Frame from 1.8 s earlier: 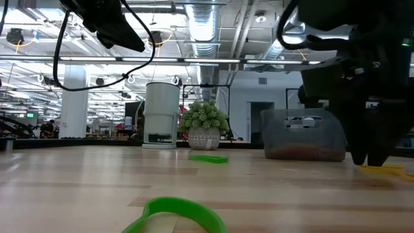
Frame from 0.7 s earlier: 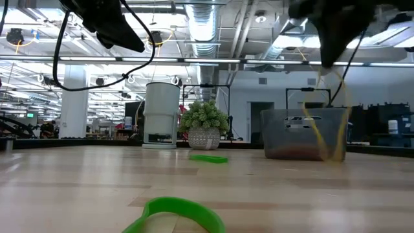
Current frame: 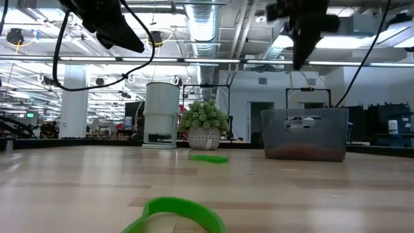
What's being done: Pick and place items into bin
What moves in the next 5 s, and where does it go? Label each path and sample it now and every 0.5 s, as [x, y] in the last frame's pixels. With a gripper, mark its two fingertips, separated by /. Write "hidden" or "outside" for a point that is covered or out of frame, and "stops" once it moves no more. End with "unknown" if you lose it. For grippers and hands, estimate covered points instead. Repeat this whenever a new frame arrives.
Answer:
yellow rubber band: [305, 107] [309, 137] [310, 148] stops
robot's left gripper: [143, 50]/[143, 48] [141, 53]/[140, 51] [140, 54]/[140, 52] [140, 55]/[139, 53] [174, 87]/[174, 85] [221, 134]/[222, 133] [215, 161]/[218, 161] [219, 159]/[222, 159] [230, 153]/[232, 152] [223, 158]/[226, 157] [224, 155]/[227, 154]
robot's right gripper: [296, 67]/[296, 67] [309, 110]/[309, 110] [312, 131]/[310, 130] [309, 77]/[307, 77] [314, 19]/[309, 23] [320, 57]/[314, 61] [303, 90]/[299, 93] stops

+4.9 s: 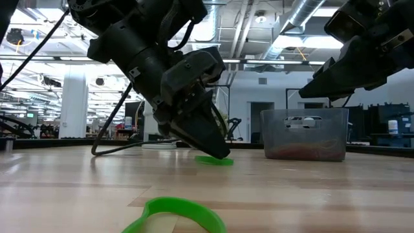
green rubber band: [214, 161] [214, 161] [214, 161] [212, 159] [206, 161] [206, 161] [206, 161] [206, 161] [207, 159] [221, 141] [243, 112]
translucent gray bin: [305, 135] [305, 135] [305, 135] [305, 135] [305, 135] [305, 135] [305, 135] [305, 135] [305, 135] [309, 133] [317, 129]
robot's left gripper: [224, 156]/[227, 156] [225, 154]/[228, 153] [223, 156]/[226, 155] [224, 156]/[226, 155] [239, 167]/[241, 168] [241, 160]/[244, 161] [209, 150]/[211, 150] [210, 162]/[212, 163] [215, 155]/[217, 157] [215, 164]/[217, 165] [216, 167]/[218, 168]

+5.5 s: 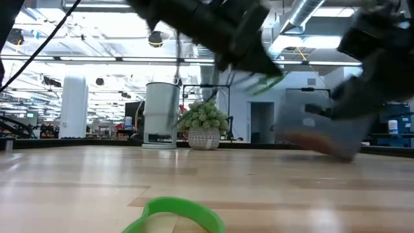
yellow rubber band: [314, 140] [353, 150] [361, 152] [360, 152] stops
green rubber band: [266, 83] [274, 67] [291, 63] [310, 79] [328, 107] [345, 134] [353, 145] stops
translucent gray bin: [325, 126] [358, 133] [365, 135] [365, 135] [363, 135] stops
robot's left gripper: [279, 77]/[279, 77] [296, 40]/[296, 40] [304, 32]/[304, 32] [337, 71]/[337, 71] [351, 113]/[352, 112] [350, 103]/[356, 99] [250, 32]/[249, 24] outside [113, 27]/[102, 18] [173, 89]/[157, 77] [193, 116]/[177, 102]
robot's right gripper: [330, 113]/[325, 116] [406, 120]/[391, 123] [346, 91]/[339, 93] outside outside outside outside outside [332, 37]/[327, 43] [325, 31]/[319, 38] [322, 37]/[316, 43]

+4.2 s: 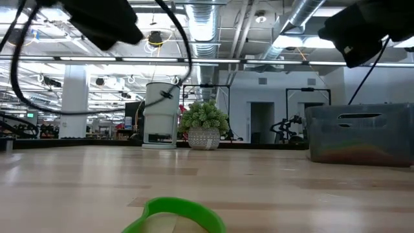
green rubber band: [175, 221] [175, 221] [175, 221] [175, 221] [175, 221] [207, 226] hidden [150, 228] [169, 121] [209, 92] [230, 87]
robot's left gripper: [139, 37]/[129, 24] [199, 104]/[181, 89] [188, 145]/[176, 138] [189, 178]/[178, 176] [197, 164]/[186, 158] [188, 208]/[180, 216] outside [142, 227]/[141, 227] [166, 74]/[166, 74] [220, 69]/[220, 69] [228, 72]/[228, 72]
robot's right gripper: [324, 28]/[319, 36] [325, 35]/[319, 41] [316, 40]/[311, 45] [312, 25]/[307, 32] [316, 13]/[310, 21] outside outside outside outside [270, 53]/[269, 59] [229, 65]/[231, 69]

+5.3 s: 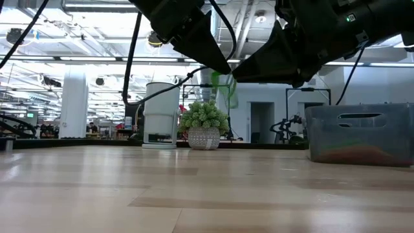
green rubber band: [224, 89] [227, 86] [231, 86] [235, 87] [242, 89] [251, 94] [285, 61] [338, 83] [364, 125] [367, 139] [365, 142]
robot's left gripper: [228, 72]/[228, 72] [226, 74]/[226, 74] [225, 77]/[225, 77] [238, 72]/[238, 72] [239, 72]/[239, 72] [236, 71]/[237, 71] [214, 79]/[215, 82] [201, 84]/[202, 88] [205, 85]/[207, 89] [205, 83]/[206, 87] [159, 14]/[160, 14]
robot's right gripper: [233, 76]/[235, 79] [237, 82]/[239, 84] [238, 80]/[239, 82] [237, 78]/[238, 80] [237, 81]/[237, 81] [241, 88]/[241, 88] [271, 44]/[271, 44] [339, 89]/[339, 89] [353, 136]/[353, 135] [347, 138]/[349, 137] [349, 47]/[348, 50]

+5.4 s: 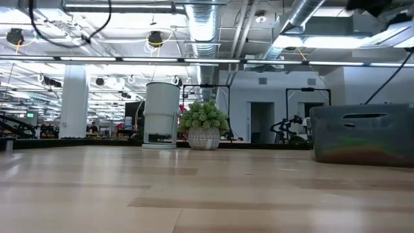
robot's left gripper: outside outside outside outside [77, 39]/[67, 33] stops
robot's right gripper: [352, 9]/[349, 14] outside outside outside/[385, 0] [399, 8]/[383, 17] stops

